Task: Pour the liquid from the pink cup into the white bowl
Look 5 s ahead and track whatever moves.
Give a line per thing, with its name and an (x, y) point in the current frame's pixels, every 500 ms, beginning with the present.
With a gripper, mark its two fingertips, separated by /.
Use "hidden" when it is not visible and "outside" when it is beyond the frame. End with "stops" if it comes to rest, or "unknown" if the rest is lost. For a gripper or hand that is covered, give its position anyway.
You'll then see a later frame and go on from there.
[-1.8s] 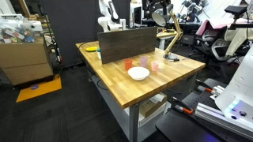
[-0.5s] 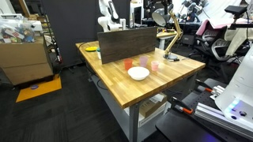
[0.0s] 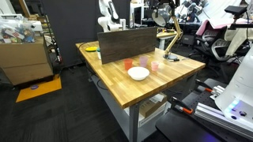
gripper: (172, 16)/(157, 17) (172, 17)/(157, 18) (180, 16)/(165, 16) (179, 16)/(164, 16) (178, 17)/(164, 17) (182, 24)/(170, 23) (181, 25)/(169, 24) (178, 34)/(166, 33) (174, 47)/(163, 46) (174, 47)/(163, 46) (173, 48)/(162, 48)

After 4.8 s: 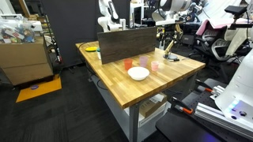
pink cup: (155, 66) (155, 66) (155, 66) (155, 66) (155, 66) (155, 66) (155, 66) (155, 66) (156, 66) (157, 64) (158, 61)
gripper: (174, 47)/(163, 46) (172, 53)/(161, 53) (168, 58)/(159, 59) (167, 59)/(158, 59) (165, 60)/(156, 60) (164, 62)/(156, 63) (163, 64)/(155, 64) (162, 65)/(156, 65) (160, 66)/(158, 66) (161, 64)/(160, 64) (162, 60)/(161, 60)

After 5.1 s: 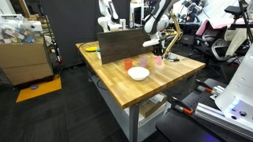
pink cup: (159, 61) (155, 60) (152, 59) (149, 59) (149, 59) (146, 60) (145, 60) (145, 60) (145, 63) (144, 62) (143, 61)
gripper: (162, 59)/(160, 59) (156, 56)/(155, 56) (152, 55)/(151, 56) (152, 56)/(150, 56) (152, 57)/(150, 57) (147, 56)/(146, 57) (144, 57)/(143, 58) (144, 56)/(143, 57) (144, 59)/(142, 60) (143, 57)/(142, 58) (142, 56)/(140, 58)

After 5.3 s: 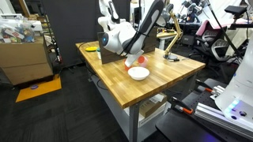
pink cup: (142, 60) (142, 60) (143, 59) (143, 58) (143, 58) (143, 57) (143, 57) (143, 56) (143, 55) (143, 55) (143, 57)
gripper: (140, 56)/(139, 58) (140, 55)/(139, 56) (140, 55)/(139, 56) (140, 54)/(139, 56) (141, 54)/(140, 55) (141, 54)/(140, 55) (140, 52)/(139, 53) (140, 51)/(139, 52) (139, 50)/(138, 52) (140, 50)/(139, 52) (140, 53)/(139, 55)

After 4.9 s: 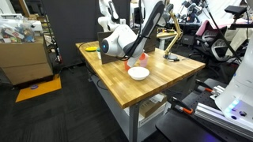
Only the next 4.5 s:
pink cup: (144, 57) (141, 61) (147, 59) (158, 56) (158, 60) (157, 63) (155, 65) (153, 66) stops
gripper: (140, 53)/(139, 54) (138, 60)/(137, 61) (143, 53)/(141, 54) (161, 54)/(159, 54) (166, 62)/(164, 62) (159, 63)/(157, 63) (157, 64)/(155, 64) (156, 63)/(151, 62) (159, 63)/(150, 61) (160, 58)/(150, 57)

